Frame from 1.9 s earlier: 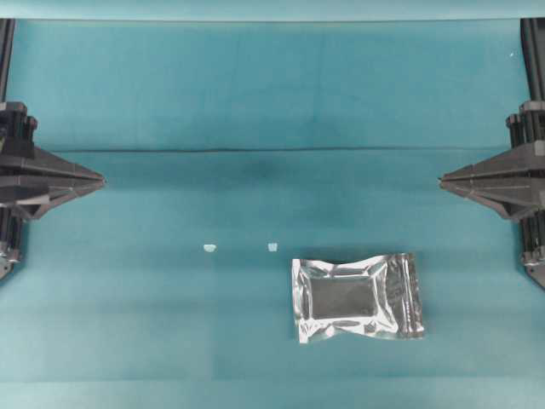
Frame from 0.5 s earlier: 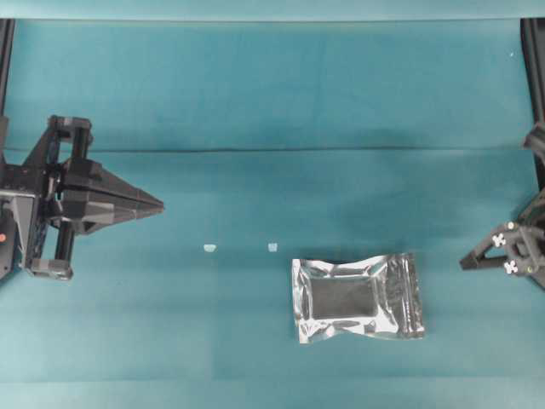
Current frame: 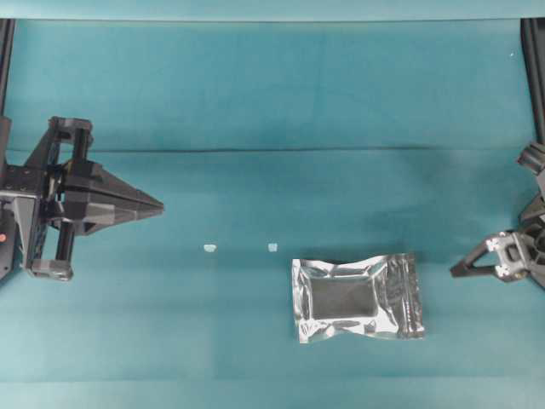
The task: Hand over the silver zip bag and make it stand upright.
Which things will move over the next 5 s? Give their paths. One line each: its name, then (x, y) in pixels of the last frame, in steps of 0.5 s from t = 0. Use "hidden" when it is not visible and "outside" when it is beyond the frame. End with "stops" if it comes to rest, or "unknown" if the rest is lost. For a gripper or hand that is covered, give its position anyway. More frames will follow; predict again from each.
silver zip bag: (358, 297) (358, 297) (358, 297) (358, 297) (358, 297) (358, 297) (359, 298) (359, 296) (367, 284) (373, 272) (359, 258)
robot's left gripper: (143, 205) (143, 205) (143, 205) (140, 206) (139, 206) (138, 205) (138, 206) (138, 207) (138, 206) (124, 200) (121, 199)
robot's right gripper: (470, 267) (464, 270) (453, 271) (429, 280) (416, 285) (408, 287) (409, 290) (408, 292) (412, 284) (410, 252) (386, 244)

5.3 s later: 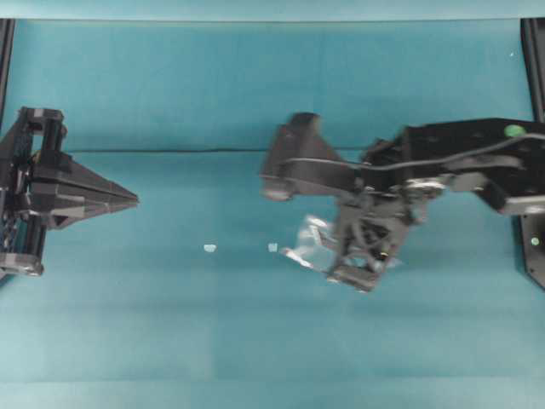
silver zip bag: (339, 250) (299, 235) (286, 227) (279, 229) (276, 226) (275, 226) (273, 226) stops
robot's left gripper: (117, 198) (117, 200) (119, 202) (121, 197) (120, 197) (123, 208) (139, 217) (196, 223) (240, 226) (263, 226) (264, 225)
robot's right gripper: (353, 235) (303, 219) (287, 211) (278, 214) (275, 215) (274, 215) (273, 218) (270, 216) stops

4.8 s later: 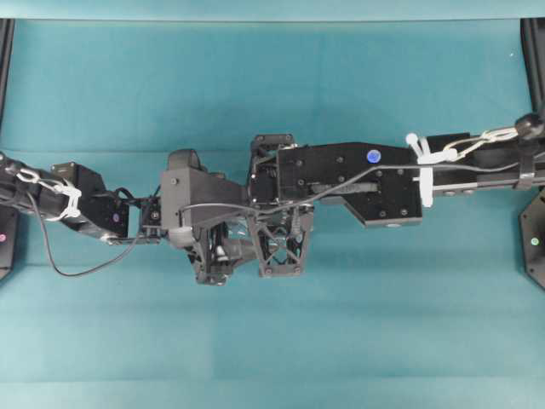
robot's right gripper: (268, 215) (268, 214) (266, 216) (262, 221) (273, 196) (313, 196) (324, 196) stops

